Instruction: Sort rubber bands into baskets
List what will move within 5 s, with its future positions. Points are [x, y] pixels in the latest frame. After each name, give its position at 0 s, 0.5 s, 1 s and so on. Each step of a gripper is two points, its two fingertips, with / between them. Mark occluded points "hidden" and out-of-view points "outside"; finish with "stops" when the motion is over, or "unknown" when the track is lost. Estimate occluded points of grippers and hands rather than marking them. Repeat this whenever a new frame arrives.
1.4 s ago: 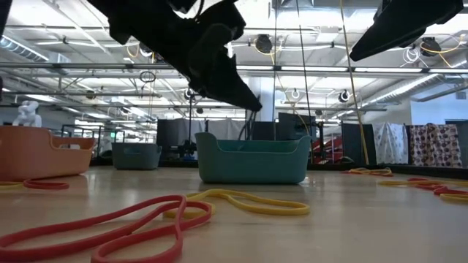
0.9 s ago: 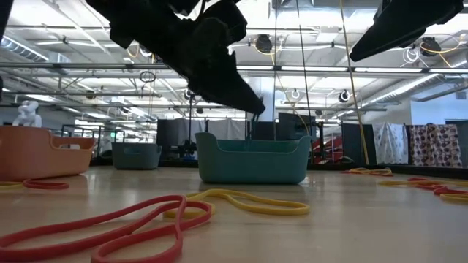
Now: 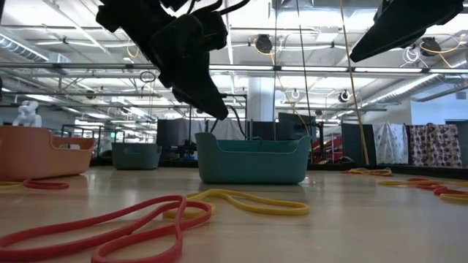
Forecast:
dark green rubber band: [363, 172] [363, 172] [363, 172] [363, 172] [363, 172] [363, 172] [363, 172] [363, 171] [359, 162] [351, 141] [341, 129]
robot's left gripper: [226, 118]/[226, 115] [224, 121]/[223, 119] [226, 99]/[227, 92] [224, 96]/[224, 89] [187, 84]/[187, 86] [200, 88]/[201, 81] [196, 92]/[196, 85] [195, 93]/[196, 84] [194, 92]/[195, 83] [199, 88]/[200, 78] [252, 79]/[253, 68]
robot's right gripper: [354, 57]/[351, 61] [345, 60]/[344, 65] [352, 88]/[354, 89] [345, 104]/[348, 105] [336, 135]/[340, 135] [358, 164]/[365, 162] [356, 174]/[363, 172] [363, 171]/[366, 171] [358, 155]/[358, 155] [355, 117]/[356, 117] [339, 92]/[339, 92]

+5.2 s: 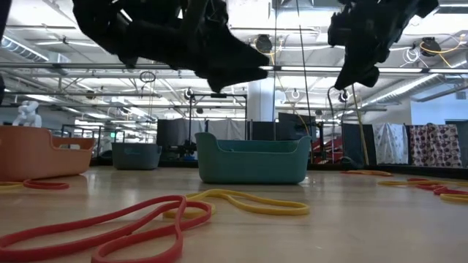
dark green rubber band: [336, 126] [335, 128] [334, 130] [333, 131] [332, 131] [319, 109] [278, 89] [242, 116] [240, 129] hidden hidden
robot's left gripper: [269, 73]/[270, 60] [304, 78]/[307, 67] [322, 85]/[328, 74] [320, 88]/[327, 78] [322, 86]/[325, 82] [320, 67]/[320, 66] [266, 47]/[266, 47] [256, 112]/[256, 112] [252, 124]/[254, 124] [251, 126]/[254, 124] [257, 99]/[260, 92]
robot's right gripper: [336, 89]/[336, 89] [335, 75]/[335, 75] [335, 83]/[335, 83] [329, 76]/[329, 76] [329, 76]/[329, 76] [337, 72]/[331, 79] [368, 71]/[359, 81] [329, 77]/[325, 79] [332, 79]/[329, 82] [345, 88]/[342, 90] [371, 122]/[364, 124]

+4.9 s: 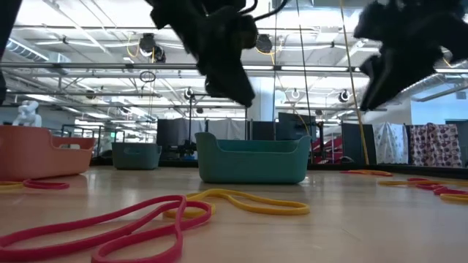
robot's left gripper: [251, 106]/[253, 98] [256, 132]/[261, 129] [260, 151]/[264, 149] [231, 158]/[234, 159] [188, 155]/[191, 156] [180, 157]/[181, 157] [175, 161]/[176, 161] [185, 161]/[187, 160] [248, 135]/[249, 130] [266, 115]/[264, 107] [268, 115]/[267, 107]
robot's right gripper: [370, 113]/[363, 114] [361, 131]/[354, 129] [363, 134]/[355, 130] [315, 120]/[314, 116] [277, 148]/[277, 145] [270, 172]/[270, 171] [280, 177]/[281, 176] [279, 163]/[279, 163] [267, 106]/[267, 106] [269, 92]/[269, 92] [267, 89]/[267, 89]

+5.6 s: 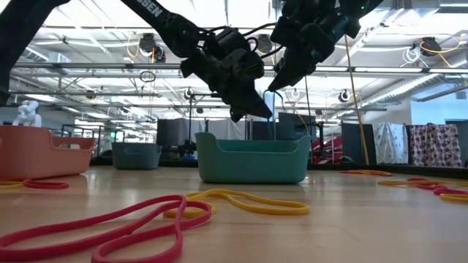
dark green rubber band: [273, 121] [254, 113] [249, 72] [241, 72] [254, 115] [257, 127] hidden hidden hidden hidden hidden
robot's left gripper: [270, 116]/[270, 115] [254, 94]/[254, 94] [246, 28]/[246, 28] [253, 58]/[252, 57] [255, 107]/[255, 107] [237, 120]/[238, 120] [221, 117]/[222, 116] [241, 109]/[242, 108] [234, 114]/[240, 108] [235, 85]/[236, 71] [238, 95]/[241, 82]
robot's right gripper: [270, 91]/[270, 91] [287, 91]/[285, 93] [310, 68]/[306, 71] [335, 79]/[332, 80] [338, 61]/[338, 61] [346, 78]/[346, 78] [344, 74]/[344, 74] [341, 67]/[341, 67] [341, 67]/[341, 67] [340, 63]/[340, 63] [354, 51]/[354, 51]

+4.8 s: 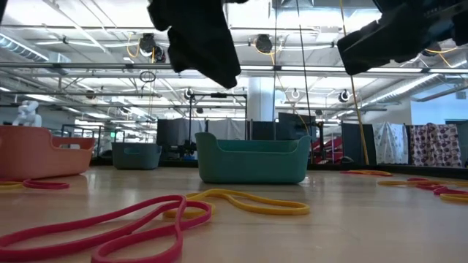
yellow rubber band: [237, 204] [240, 204] [237, 203] [235, 203] [235, 203] [229, 194] [196, 142] [128, 55] [63, 93] [23, 117] hidden
robot's left gripper: [234, 85]/[237, 73] [236, 176]/[238, 172] [216, 207]/[217, 207] [256, 160]/[257, 154] [213, 187]/[212, 190] [209, 193]/[209, 194] [190, 108]/[190, 108] [116, 51]/[116, 51] [54, 85]/[54, 85] [33, 116]/[33, 117] [38, 118]/[39, 121]
robot's right gripper: [347, 55]/[347, 55] [369, 64]/[369, 64] [361, 76]/[361, 76] [357, 64]/[357, 64] stops

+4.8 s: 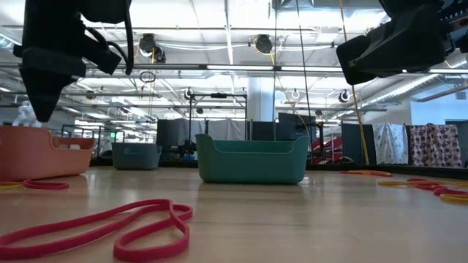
robot's left gripper: [40, 119]/[41, 120] [58, 104]/[61, 105] [136, 74]/[137, 61] [196, 104]/[201, 101] [242, 133]/[247, 130] [248, 148]/[252, 146] [218, 163]/[221, 163] [210, 133]/[214, 132] [216, 107]/[218, 105] stops
robot's right gripper: [358, 66]/[358, 66] [340, 40]/[340, 40] [331, 46]/[331, 46] [332, 72]/[332, 72] [349, 127]/[349, 127] [328, 138]/[328, 138] [306, 127]/[306, 127] [269, 154]/[269, 154] [253, 149]/[254, 149] [257, 169]/[257, 169] [250, 171]/[249, 170]

